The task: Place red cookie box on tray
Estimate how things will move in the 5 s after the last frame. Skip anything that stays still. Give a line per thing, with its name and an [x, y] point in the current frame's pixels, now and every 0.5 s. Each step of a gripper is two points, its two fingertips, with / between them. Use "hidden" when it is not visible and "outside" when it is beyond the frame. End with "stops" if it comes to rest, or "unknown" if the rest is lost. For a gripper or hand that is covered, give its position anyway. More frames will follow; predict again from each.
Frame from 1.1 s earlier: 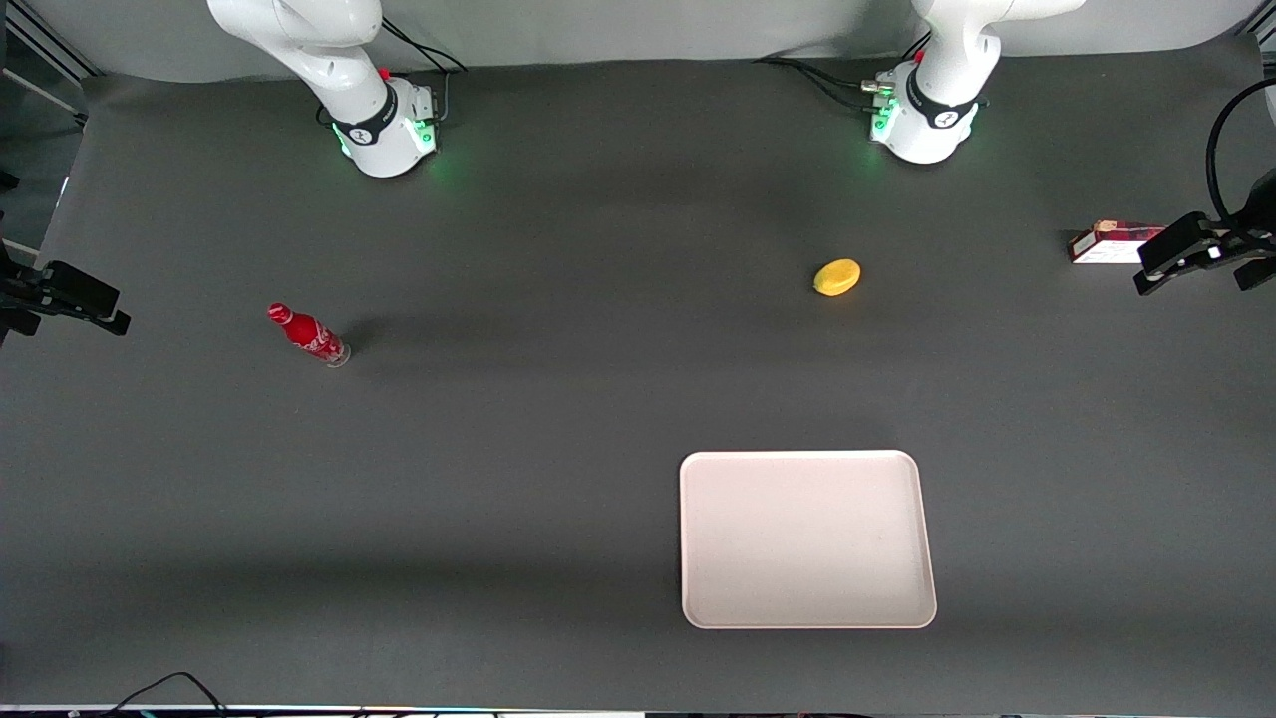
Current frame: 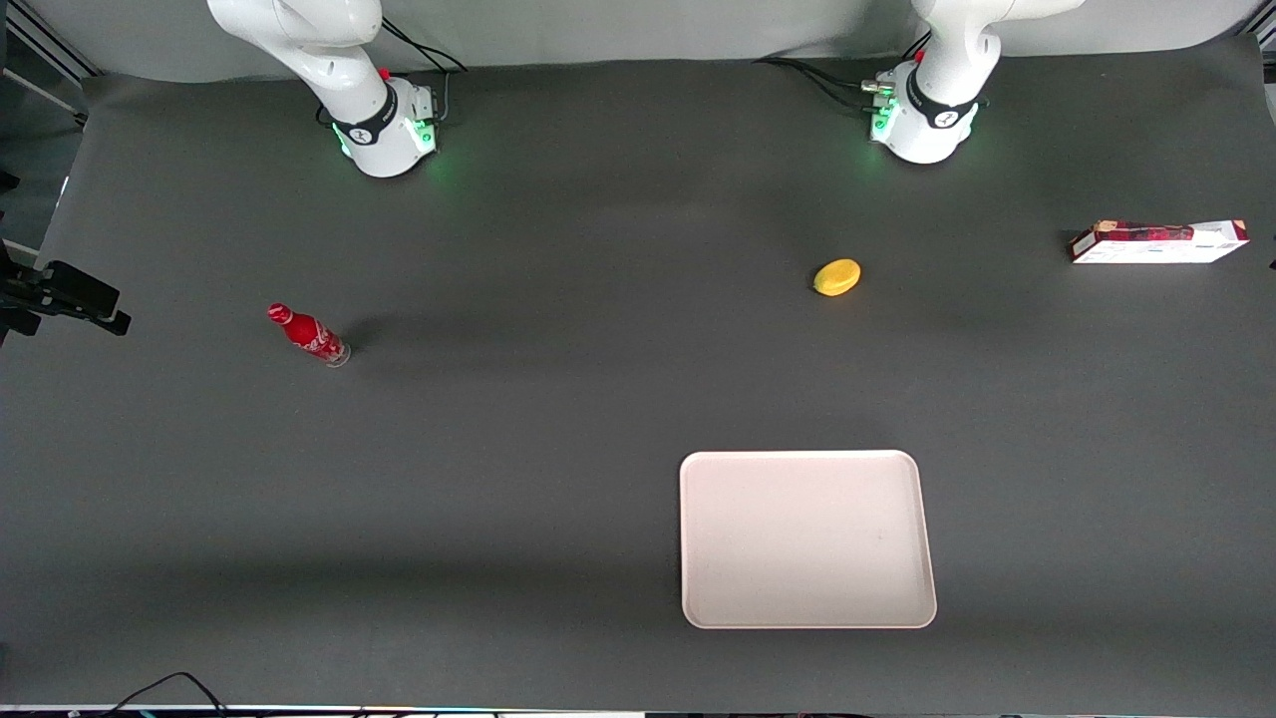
red cookie box: [1158, 241] [1158, 241] [1158, 241] [1158, 241] [1158, 241] [1158, 241] [1158, 242] [1158, 257] [1163, 295] [1141, 355] [1072, 414]
gripper: outside [1270, 239]/outside [1215, 219]/[1247, 269] [1181, 204]/[1202, 253] [1161, 201]/[1176, 249] [1158, 210]/[1172, 257] [1156, 225]/[1164, 252] [1160, 241]/[1161, 245] [1174, 284]/[1176, 286] [1172, 350]/[1176, 353] [1089, 402]/[1093, 403]

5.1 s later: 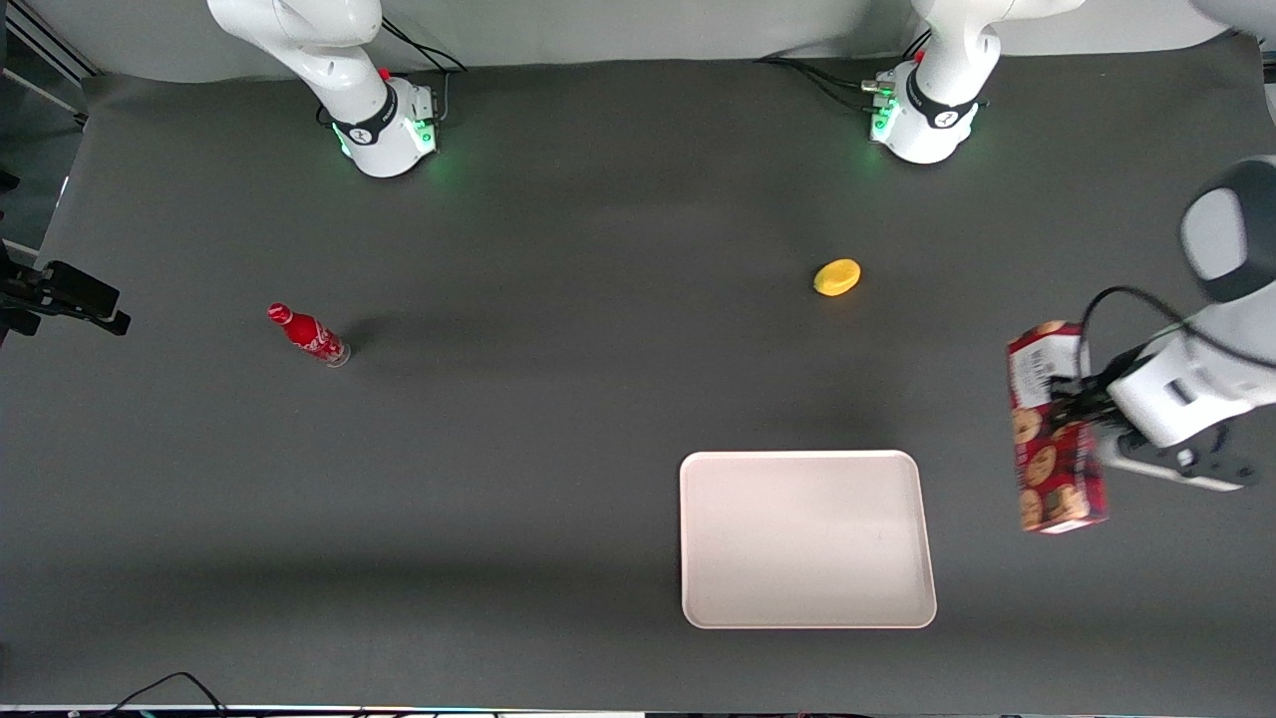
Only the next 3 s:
red cookie box: [1057, 427] [923, 515] [917, 526] [911, 537] stops
gripper: [1054, 419]/[1058, 420] [919, 513]/[923, 514] [904, 533]/[907, 533] [904, 535]/[910, 535] [893, 545]/[937, 547] [964, 478]/[1033, 477] [1069, 352]/[1151, 351]

